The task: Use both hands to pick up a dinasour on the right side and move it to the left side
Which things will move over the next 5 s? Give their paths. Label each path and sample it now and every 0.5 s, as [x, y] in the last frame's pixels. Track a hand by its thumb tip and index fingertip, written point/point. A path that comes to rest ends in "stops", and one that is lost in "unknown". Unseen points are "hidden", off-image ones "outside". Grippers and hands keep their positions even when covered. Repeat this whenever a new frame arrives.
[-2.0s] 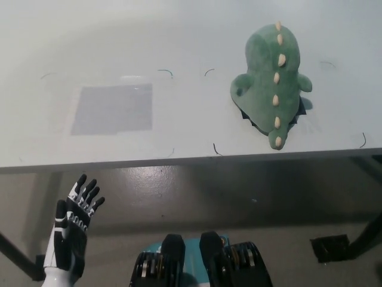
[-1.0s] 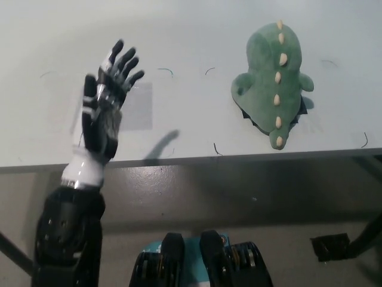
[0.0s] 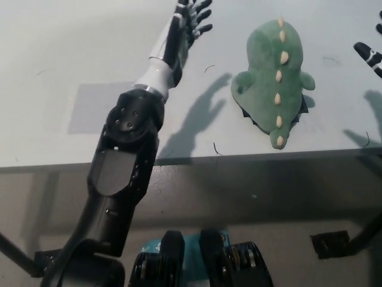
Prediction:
green plush dinosaur: [273, 84] [273, 84] [273, 84] [273, 84] [273, 84] [274, 84] [278, 83] [279, 84] [271, 84] [230, 86] [178, 94]
left robot hand: [186, 0]/[201, 0] [210, 0]/[221, 1] [215, 20]/[222, 40] [220, 51]/[225, 72] [223, 53]/[227, 73] [228, 55]/[232, 74] [248, 56]/[251, 76] [250, 57]/[252, 77] [241, 58]/[244, 78] [195, 67]/[201, 83] [142, 82]/[151, 97]
right robot hand: [356, 45]/[381, 12] [341, 47]/[374, 14] [326, 51]/[355, 25] [316, 79]/[338, 65] [310, 86]/[334, 71] [298, 87]/[323, 73] [275, 88]/[310, 77] [272, 89]/[310, 76] [262, 90]/[300, 80] [218, 100]/[260, 83] [166, 121]/[204, 90]

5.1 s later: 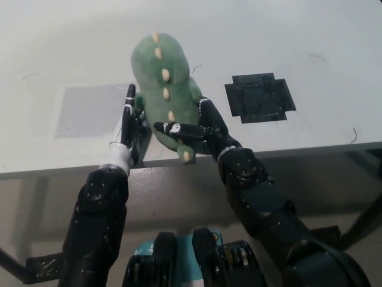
green plush dinosaur: [167, 96] [140, 104] [120, 110] [111, 112] [107, 111] [109, 107] [111, 102] [121, 79] [130, 67] stops
left robot hand: [132, 85]/[141, 99] [106, 97]/[116, 107] [86, 102]/[98, 112] [77, 104]/[90, 113] [74, 102]/[87, 110] [77, 95]/[90, 103] [56, 91]/[73, 94] [27, 93]/[48, 93] [18, 117]/[40, 108] [33, 152]/[54, 132] [49, 175]/[70, 150]
right robot hand: [156, 126]/[193, 91] [133, 139]/[167, 99] [118, 150]/[149, 103] [111, 152]/[140, 103] [107, 146]/[135, 100] [111, 143]/[136, 97] [121, 117]/[142, 69] [138, 109]/[159, 61] [197, 115]/[219, 64] [255, 144]/[279, 85] [290, 178]/[311, 117]

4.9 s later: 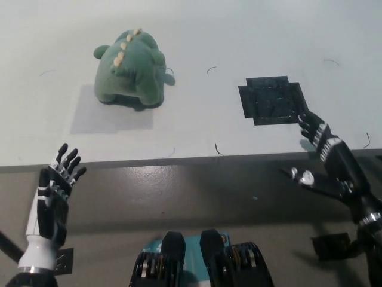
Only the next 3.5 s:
left robot hand: [44, 170]/[65, 145] [69, 194]/[88, 169] [64, 188]/[82, 161] [60, 185]/[78, 158] [57, 186]/[75, 158] stops
right robot hand: [281, 170]/[301, 109] [325, 210]/[350, 149] [331, 198]/[359, 137] [333, 196]/[361, 136] [334, 199]/[362, 138] [335, 201]/[364, 141] [337, 199]/[366, 139] [338, 199]/[367, 139]

